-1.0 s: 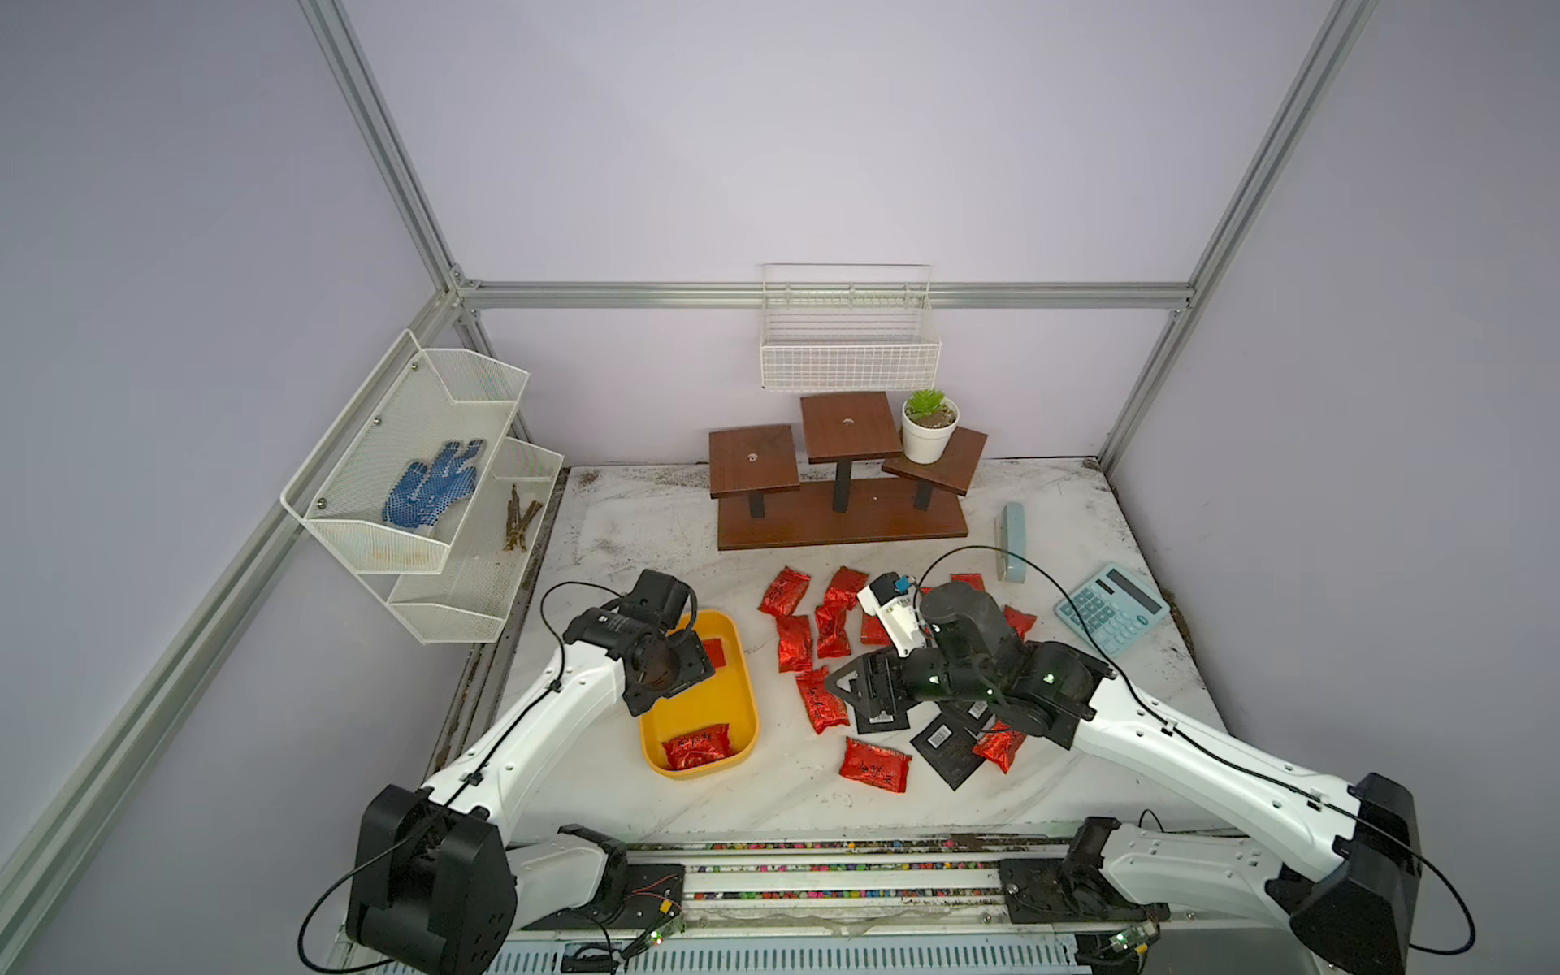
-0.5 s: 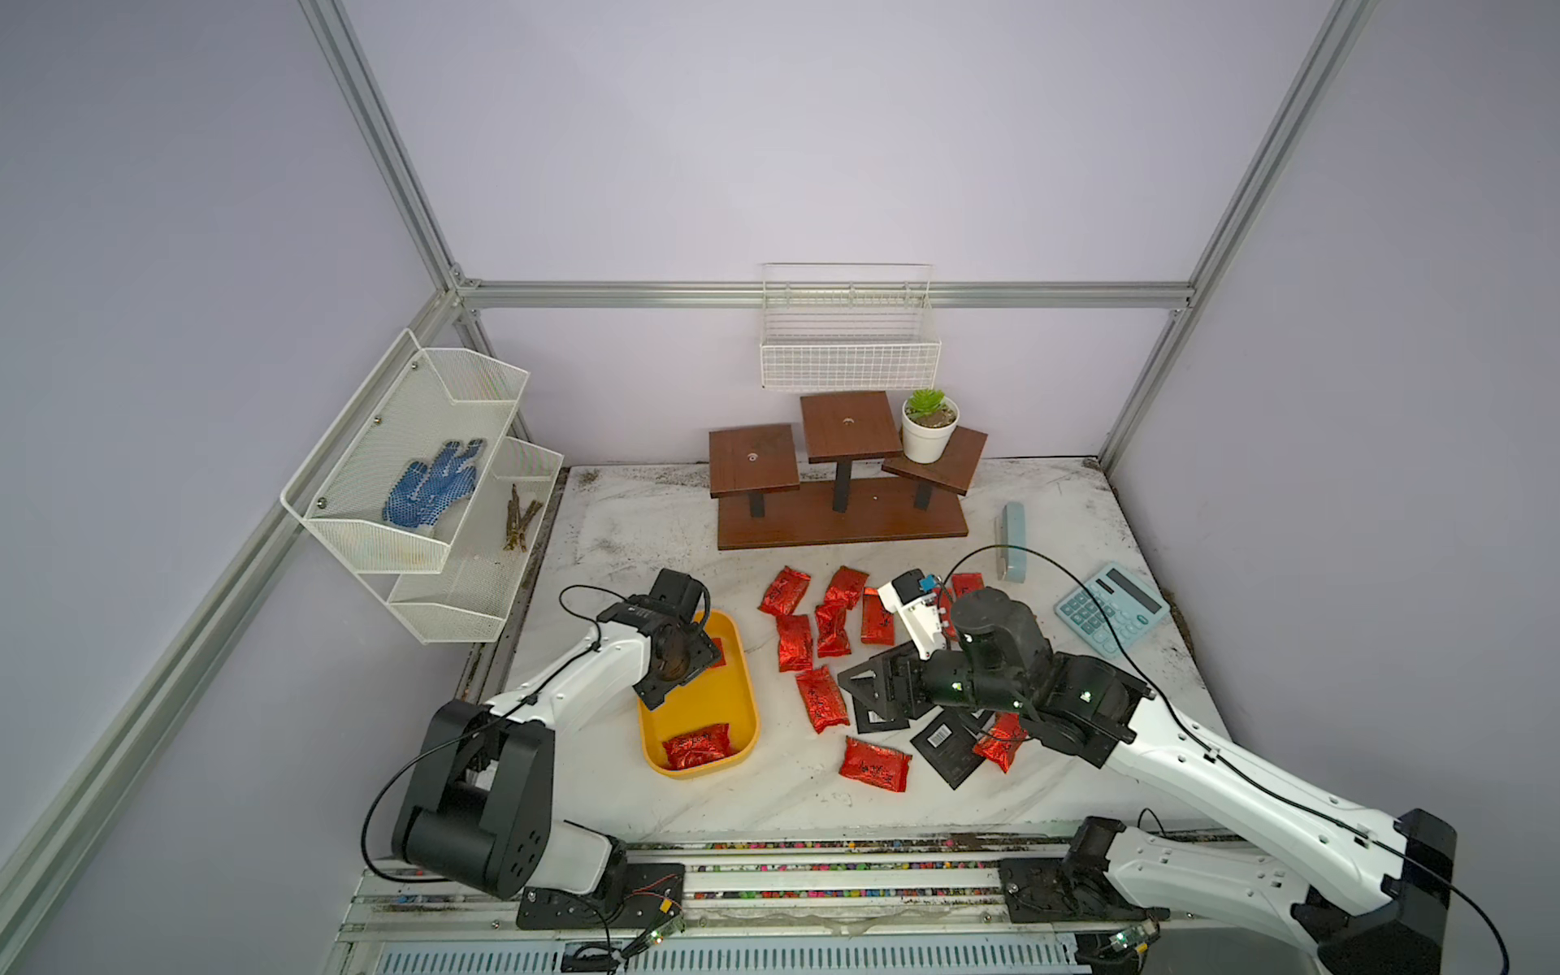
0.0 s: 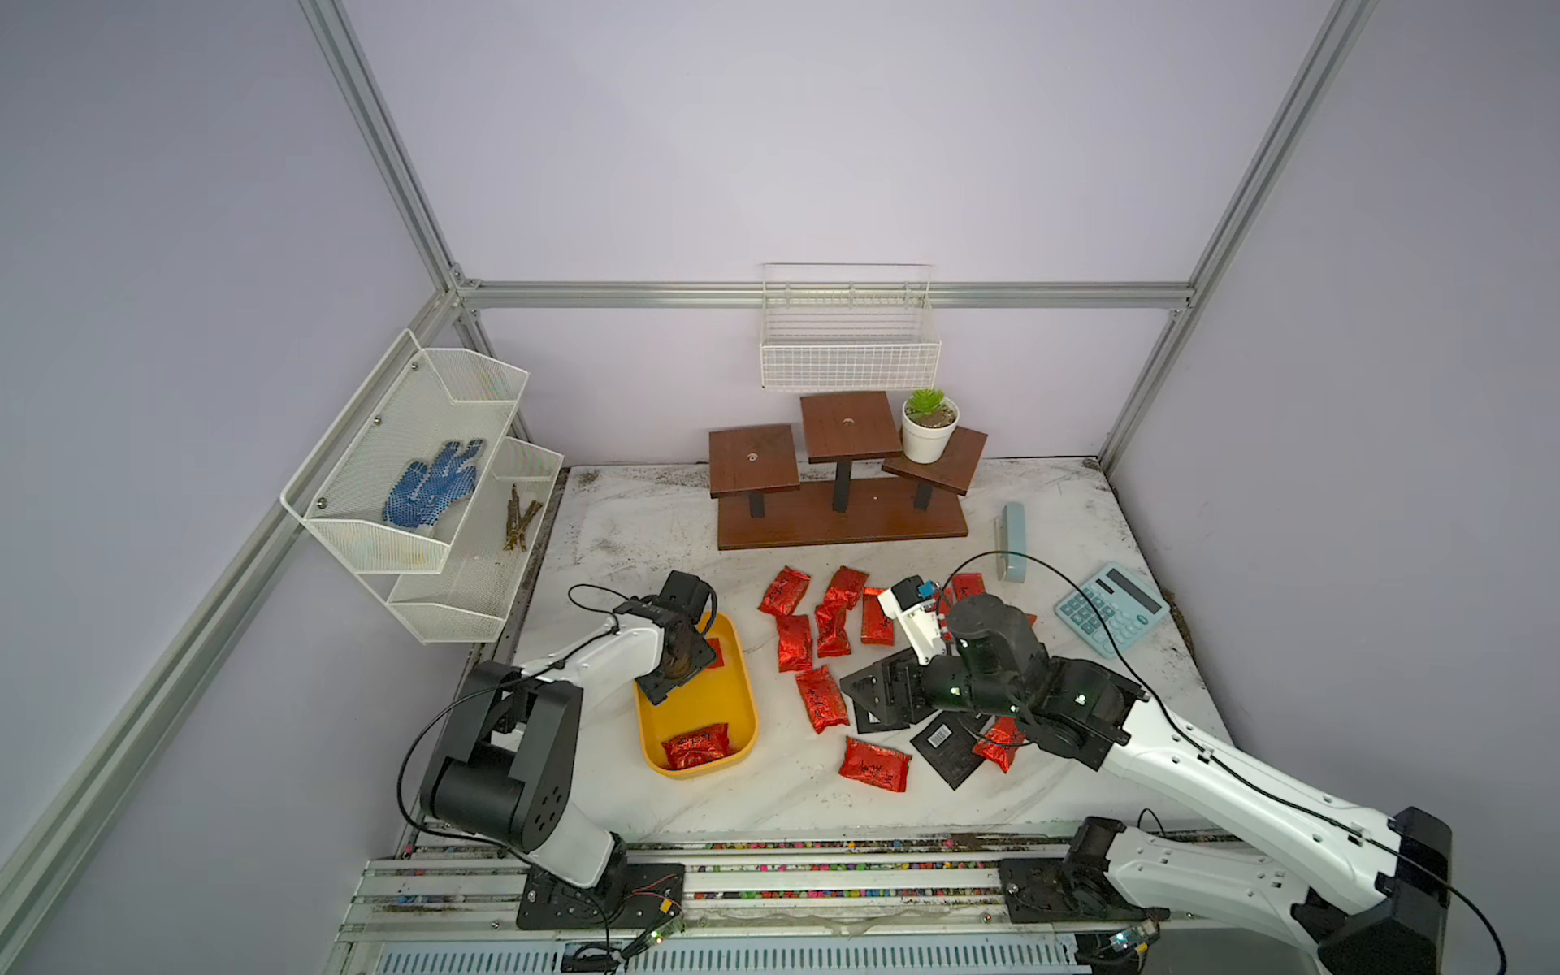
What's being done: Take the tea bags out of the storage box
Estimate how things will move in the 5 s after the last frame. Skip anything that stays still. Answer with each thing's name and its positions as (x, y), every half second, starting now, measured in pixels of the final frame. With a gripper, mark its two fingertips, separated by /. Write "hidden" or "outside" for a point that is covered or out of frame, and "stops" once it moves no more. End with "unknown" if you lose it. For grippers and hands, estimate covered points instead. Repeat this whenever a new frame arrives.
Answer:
red tea bag: (702, 656) (699, 649) (694, 639) (721, 638) (796, 707) (808, 766) stops
left gripper: (709, 663)/(700, 646) (706, 656)/(700, 641) (699, 646)/(694, 633) (720, 645)/(715, 632) (789, 711)/(790, 696) (805, 768)/(809, 754) (806, 752)/(816, 721) (757, 682)/(760, 641) (660, 592)/(639, 557) (629, 572)/(596, 541) (635, 570)/(598, 541)
right gripper: (841, 682)/(865, 721) (839, 684)/(865, 721) (841, 683)/(865, 721) (849, 684)/(870, 723) (888, 685)/(906, 729) (884, 697)/(913, 739) (862, 691)/(889, 730) (803, 679)/(829, 710) (709, 694)/(736, 716) (665, 730)/(692, 751) (663, 731)/(687, 749)

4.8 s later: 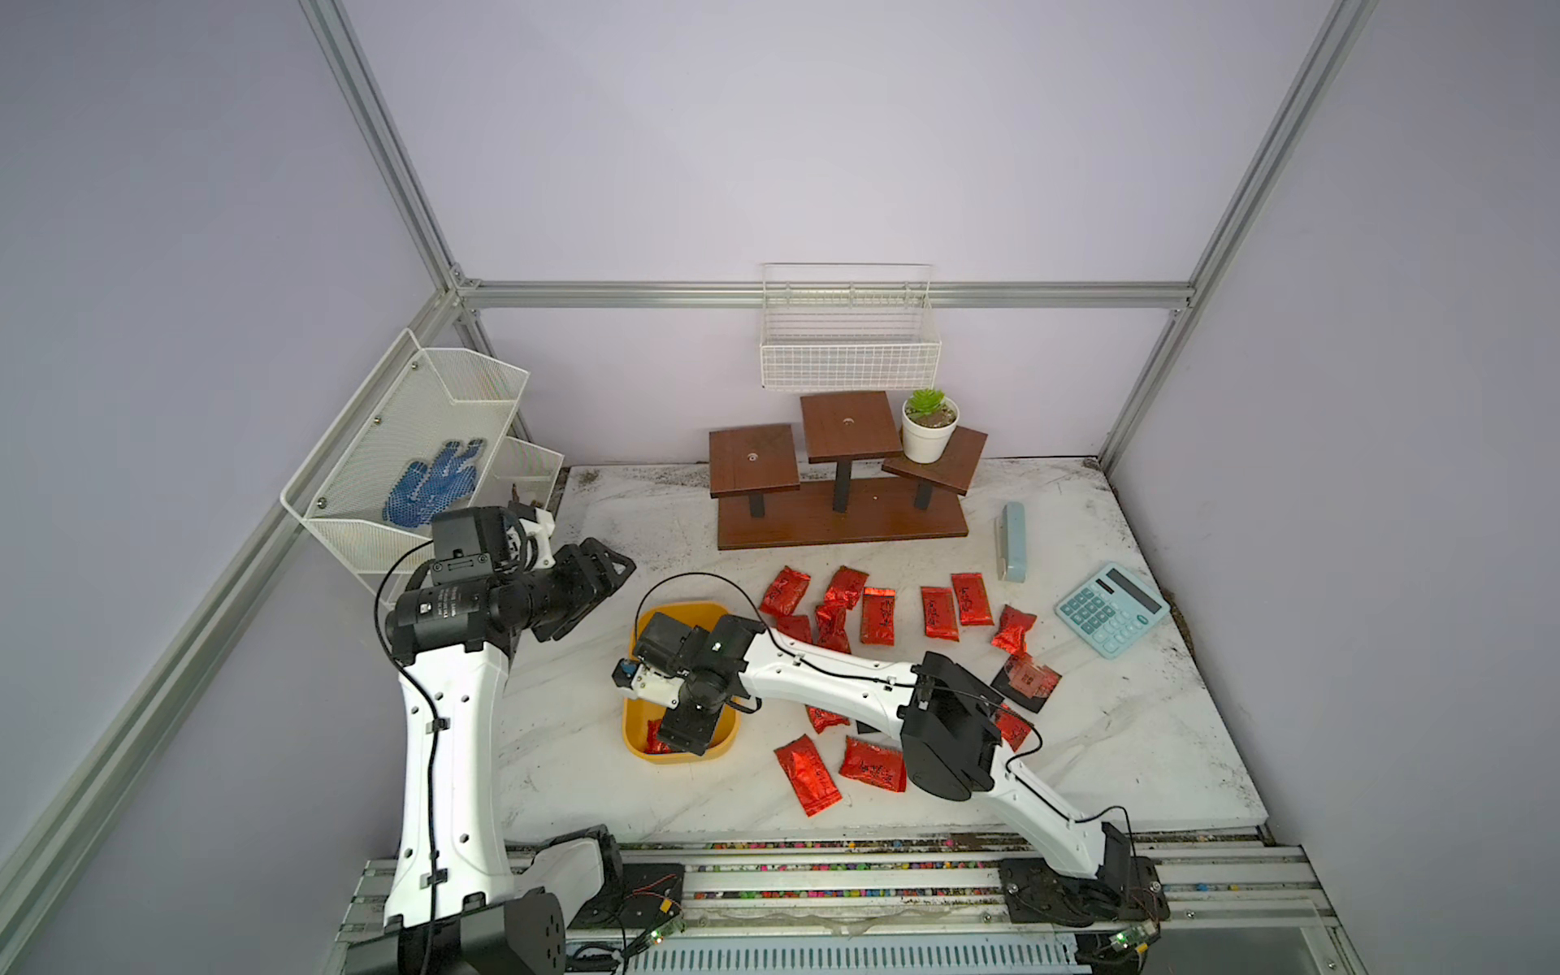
red tea bag: (678, 734) (670, 734) (661, 718) (665, 689) (731, 666) (761, 677) (764, 696) stops
left gripper: (634, 570)/(597, 541) (636, 570)/(600, 541) (637, 573)/(600, 546) (631, 570)/(592, 544) (649, 597)/(608, 572) (666, 628)/(628, 604) (668, 640)/(634, 615) (663, 626)/(639, 589) (653, 617)/(640, 561) (640, 642)/(621, 579) (656, 690)/(639, 639)
right gripper: (661, 731)/(687, 751) (668, 731)/(687, 746) (660, 715)/(674, 730) (669, 685)/(680, 700) (742, 664)/(744, 678) (774, 675)/(774, 689) (775, 693)/(774, 711) (827, 640)/(834, 683) (925, 572)/(957, 624) (1047, 581)/(1113, 584) (1016, 583)/(999, 634)

